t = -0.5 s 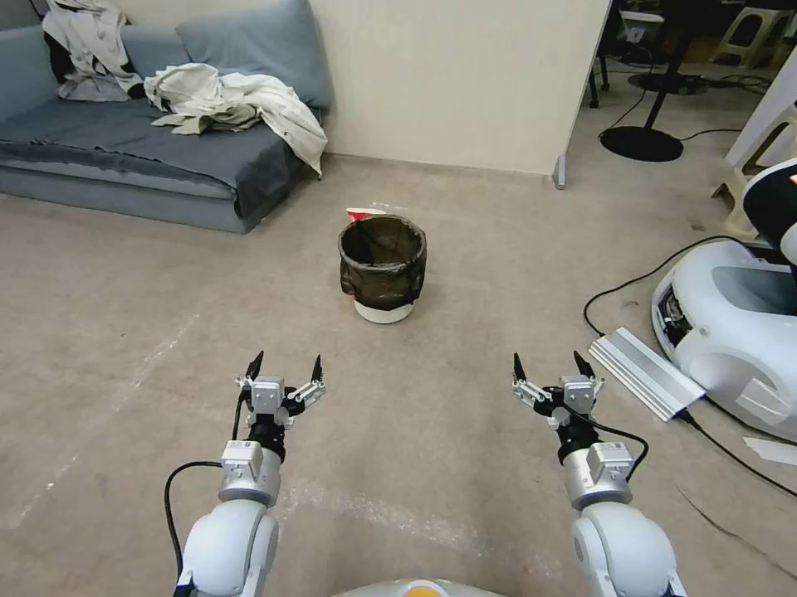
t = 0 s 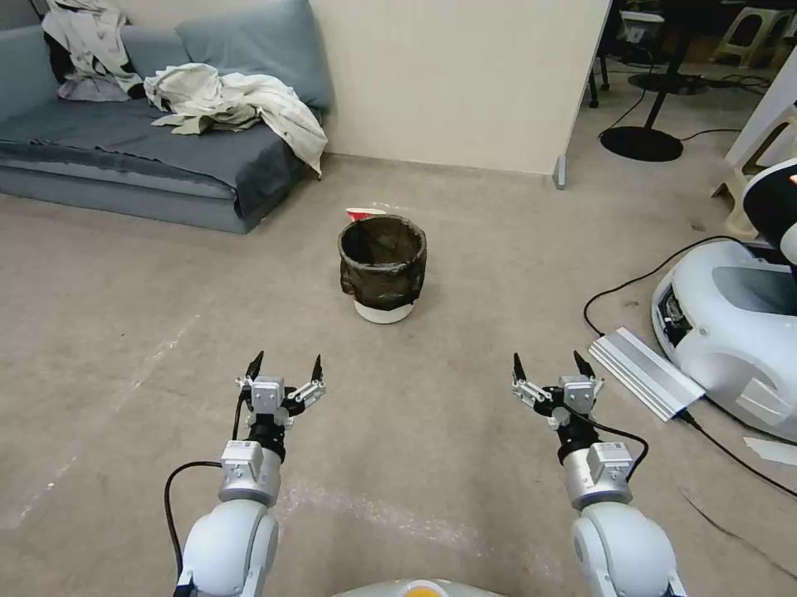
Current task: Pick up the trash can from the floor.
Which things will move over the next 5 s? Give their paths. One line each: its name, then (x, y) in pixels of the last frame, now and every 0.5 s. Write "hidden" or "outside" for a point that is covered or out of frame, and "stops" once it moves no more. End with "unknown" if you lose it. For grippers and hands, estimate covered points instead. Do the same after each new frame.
trash can with black liner: (382, 269) (382, 269) (382, 269) (386, 269) (390, 269) (391, 277) (391, 300) (391, 329) (390, 356) stops
robot's left gripper: (291, 362) (292, 347) (272, 341) (273, 345) (272, 346) (271, 346) (272, 347) (273, 348) (276, 346) (294, 337) (323, 344)
robot's right gripper: (548, 358) (575, 347) (583, 340) (586, 332) (585, 330) (582, 331) (581, 331) (579, 332) (577, 330) (579, 331) (569, 333)

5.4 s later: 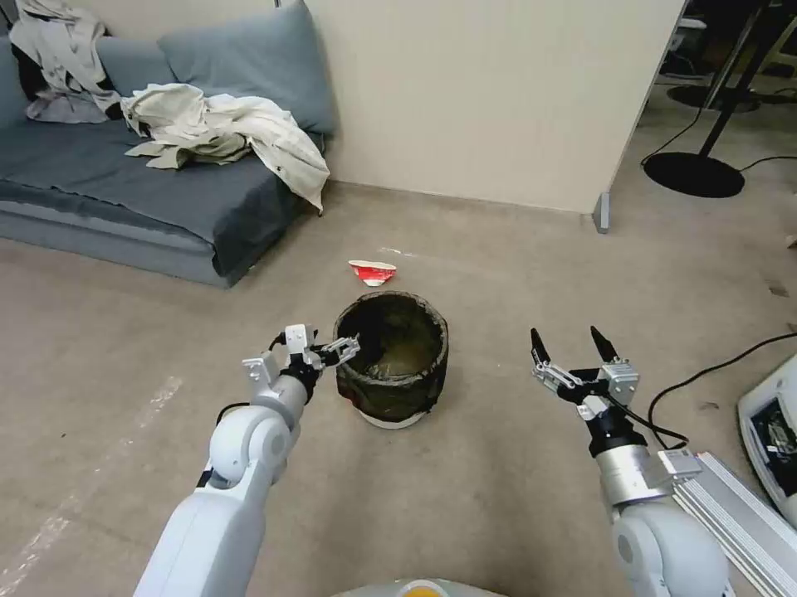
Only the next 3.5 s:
robot's left gripper: (336, 334) (334, 334) (338, 348) (342, 355) (347, 362) (335, 363) (331, 364) (322, 349)

